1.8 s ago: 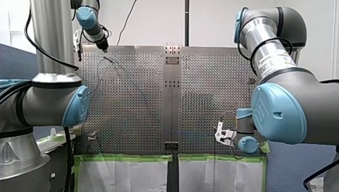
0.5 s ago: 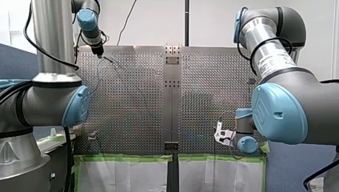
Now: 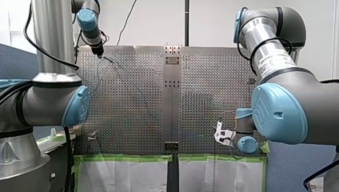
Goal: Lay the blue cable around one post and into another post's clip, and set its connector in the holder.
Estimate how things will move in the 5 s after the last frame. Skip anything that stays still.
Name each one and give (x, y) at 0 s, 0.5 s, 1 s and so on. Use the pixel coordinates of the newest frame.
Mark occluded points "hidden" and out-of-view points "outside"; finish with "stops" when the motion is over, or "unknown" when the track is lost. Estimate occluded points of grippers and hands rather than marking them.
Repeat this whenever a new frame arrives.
robot's left gripper: (99, 53) (102, 51) (113, 48) (126, 62) (134, 81) (145, 81) (153, 97) (165, 122) (176, 129) (178, 122) (178, 126)
robot's right gripper: (229, 135) (229, 135) (229, 136) (228, 135) (229, 136) (228, 137) (230, 137) (229, 137) (226, 138) (225, 136) (223, 131)

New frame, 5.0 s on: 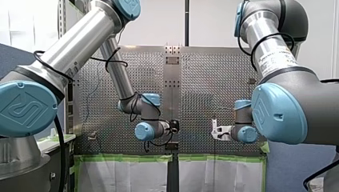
robot's left gripper: (178, 126) (182, 131) (188, 137) (193, 135) (195, 138) (196, 136) (195, 136) (192, 135) (191, 134) (193, 135) (197, 136)

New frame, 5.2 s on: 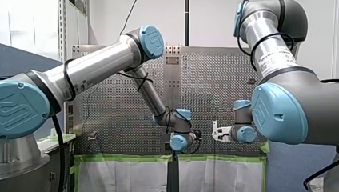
blue cable: (141, 97) (144, 97) (146, 98) (147, 98) (148, 99) stops
robot's left gripper: (199, 135) (205, 143) (211, 135) (212, 134) (210, 134) (208, 133) (206, 132) (205, 130) (204, 131) (203, 128) (200, 127)
robot's right gripper: (225, 133) (231, 133) (235, 132) (239, 130) (240, 134) (237, 136) (240, 134) (242, 132) (244, 130) (247, 130) (248, 132)

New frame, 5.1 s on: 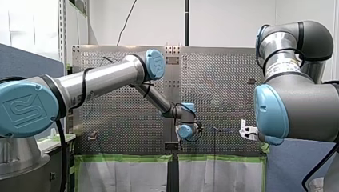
robot's left gripper: (200, 127) (200, 127) (201, 132) (208, 128) (214, 129) (216, 130) (214, 131) (208, 133) (208, 133) (205, 132) (206, 119)

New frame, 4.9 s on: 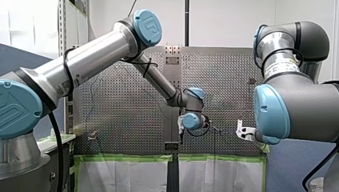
blue cable: (151, 99) (151, 99) (151, 99) (151, 99) (150, 99) (150, 99) (150, 99) (153, 98) (155, 98) (157, 95) (160, 94)
robot's left gripper: (206, 122) (201, 108) (192, 94) (188, 82) (181, 73) (172, 69) (166, 88) (159, 107) (150, 120) (146, 125) (146, 125)
robot's right gripper: (244, 133) (243, 133) (242, 133) (240, 133) (240, 134) (239, 134) (239, 133) (242, 130) (237, 114) (231, 100) (234, 84)

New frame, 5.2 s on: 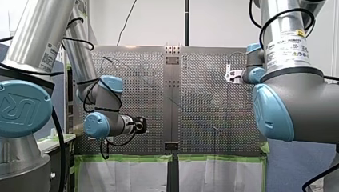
robot's right gripper: (236, 79) (241, 79) (247, 81) (253, 79) (255, 85) (254, 82) stops

